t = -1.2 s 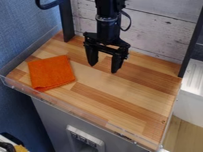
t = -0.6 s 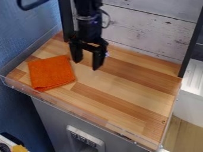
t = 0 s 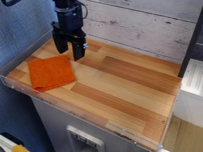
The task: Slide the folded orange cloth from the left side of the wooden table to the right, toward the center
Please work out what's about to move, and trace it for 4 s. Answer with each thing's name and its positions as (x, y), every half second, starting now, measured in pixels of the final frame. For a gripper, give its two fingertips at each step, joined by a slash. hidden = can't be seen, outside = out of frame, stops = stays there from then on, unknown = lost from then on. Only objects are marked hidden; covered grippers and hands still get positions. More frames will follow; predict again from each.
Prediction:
folded orange cloth: (51, 73) (51, 73) (51, 73) (51, 73) (52, 73) (58, 75) (83, 84) (103, 86) (115, 87)
black robot gripper: (63, 52)/(77, 60) (56, 48)/(68, 56) (52, 51)/(60, 56) (50, 61)/(53, 63) (52, 68)/(54, 69) (58, 72)/(61, 74) (83, 80)/(86, 81) (102, 82)/(105, 83) (113, 81)/(118, 82)

